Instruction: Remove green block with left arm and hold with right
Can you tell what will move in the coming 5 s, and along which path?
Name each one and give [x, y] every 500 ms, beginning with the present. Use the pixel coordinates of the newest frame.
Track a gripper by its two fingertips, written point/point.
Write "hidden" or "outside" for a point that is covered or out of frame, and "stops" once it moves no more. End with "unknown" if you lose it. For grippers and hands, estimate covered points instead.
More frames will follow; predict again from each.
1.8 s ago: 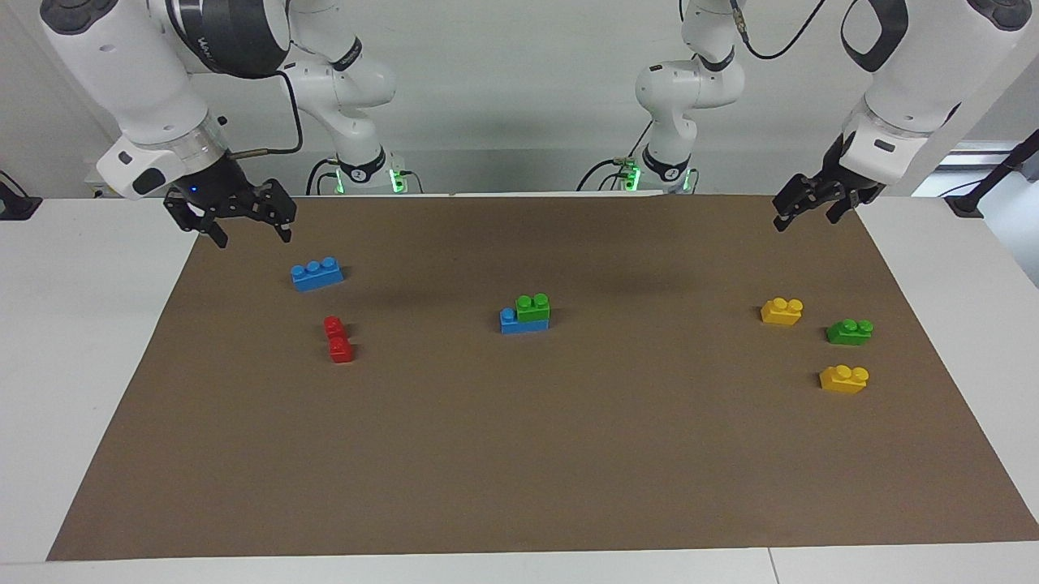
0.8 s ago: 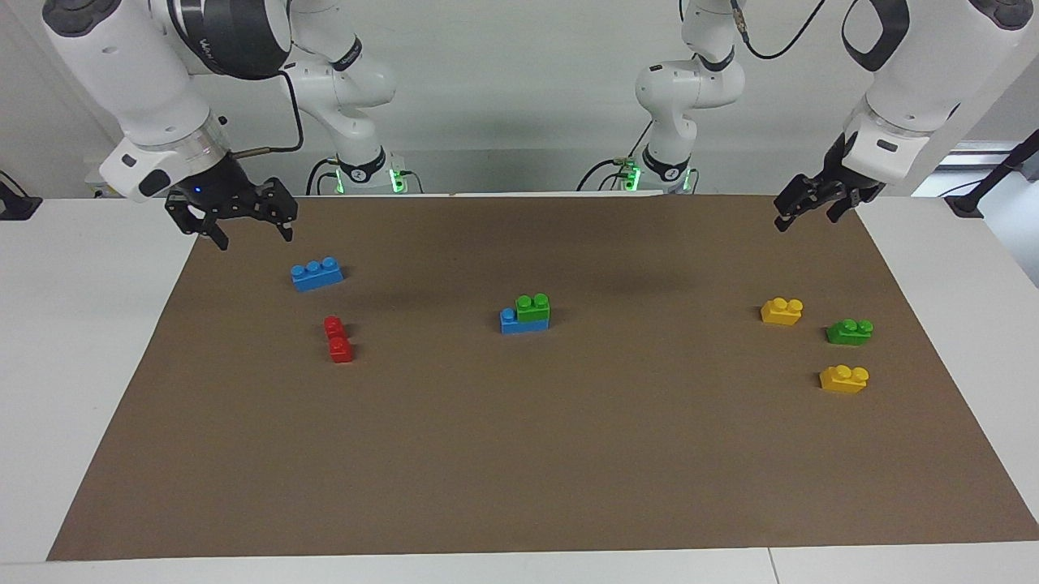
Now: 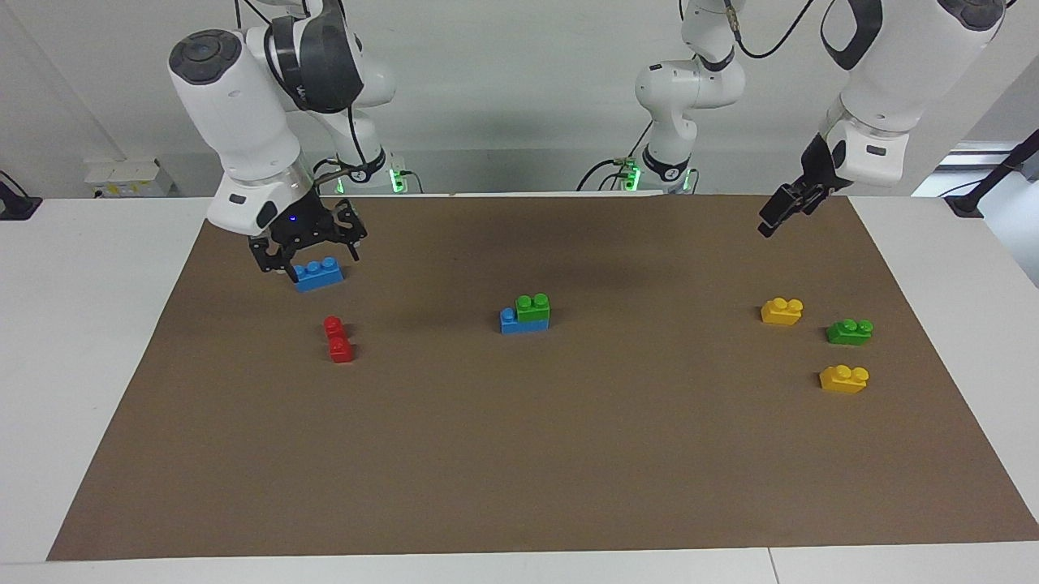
robot's left gripper: [768, 231]/[805, 210] [734, 232]/[759, 202] [696, 243]/[706, 207] [656, 245]/[654, 208] [608, 245]/[600, 209] [575, 263]/[564, 227] [556, 282]/[543, 247] [549, 295]/[533, 261] [551, 311]/[534, 278] [550, 324]/[533, 291] [550, 326]/[533, 294]
robot's right gripper: [297, 277]/[352, 258] [322, 306]/[369, 276] [359, 329]/[394, 294] [403, 338]/[422, 301] [446, 342]/[457, 306] [480, 341]/[485, 307] [492, 334]/[494, 302] [497, 336]/[499, 304] [510, 334]/[510, 304] stops

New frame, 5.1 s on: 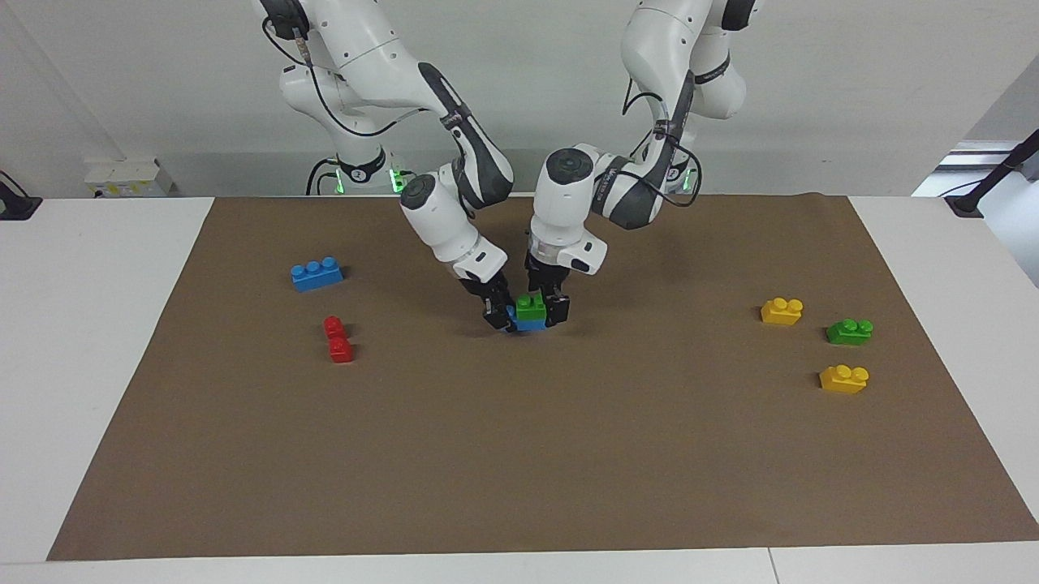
green block: [531, 307] [531, 302] [529, 303] [531, 302] [557, 299] [596, 302] [663, 316] [720, 321] [748, 328] [754, 340] [755, 351]
long blue block: [524, 320] [524, 316] [524, 318] [523, 319] [523, 320] [516, 321] [476, 327] [372, 341] [272, 353] [253, 359] [277, 361]
robot's left gripper: [550, 326]/[533, 294] [549, 326]/[532, 293] [544, 321]/[534, 300] [541, 313]/[535, 301] [560, 304]/[554, 292] [604, 314]/[599, 300] [677, 332]/[675, 317] [736, 336]/[738, 322] [761, 343]/[764, 330] [758, 359]/[762, 347] [765, 365]/[768, 353]
robot's right gripper: [513, 331]/[512, 309] [514, 327]/[514, 316] [513, 329]/[513, 317] [511, 331]/[511, 319] [512, 330]/[512, 319] [510, 332]/[511, 320] [462, 340]/[466, 326] [364, 348]/[373, 333] [235, 356]/[252, 344] [242, 354]/[262, 348] [273, 351]/[290, 347]

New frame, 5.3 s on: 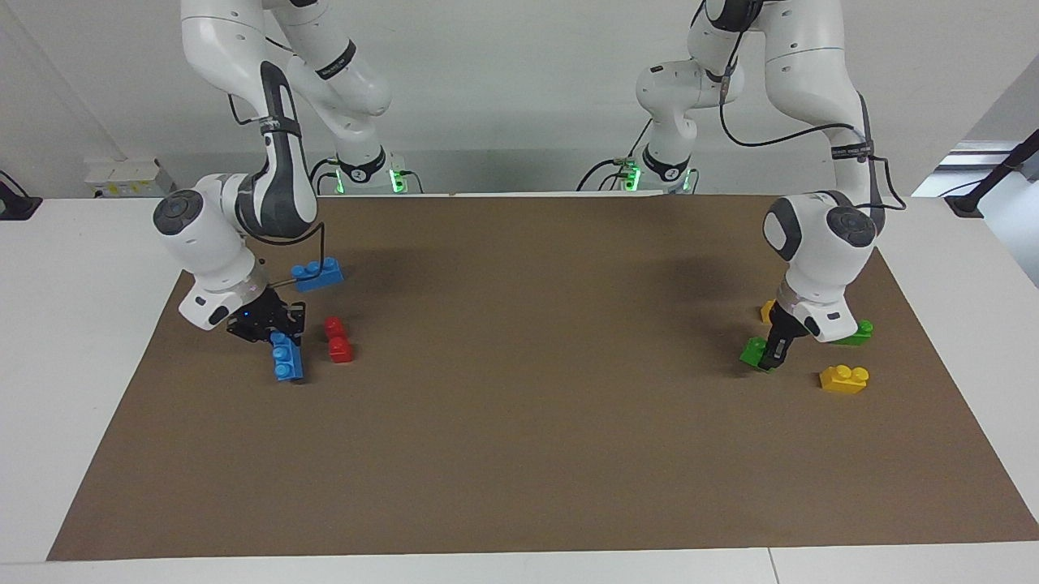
robot's left gripper: [766, 368]/[770, 356] [767, 369]/[770, 357] [767, 374]/[774, 348] [774, 374]/[782, 341] [791, 361]/[802, 327] [800, 327]/[829, 300] [801, 270]/[846, 256] [794, 229]/[845, 220] [792, 218]/[844, 211] stops
robot's right gripper: [280, 347]/[297, 344] [284, 346]/[301, 343] [273, 349]/[310, 341] [232, 353]/[283, 345] [223, 320]/[278, 309] [226, 243]/[285, 236] [236, 216]/[294, 210] [240, 198]/[300, 194] [240, 214]/[299, 210] [226, 217]/[286, 214] [224, 216]/[284, 213]

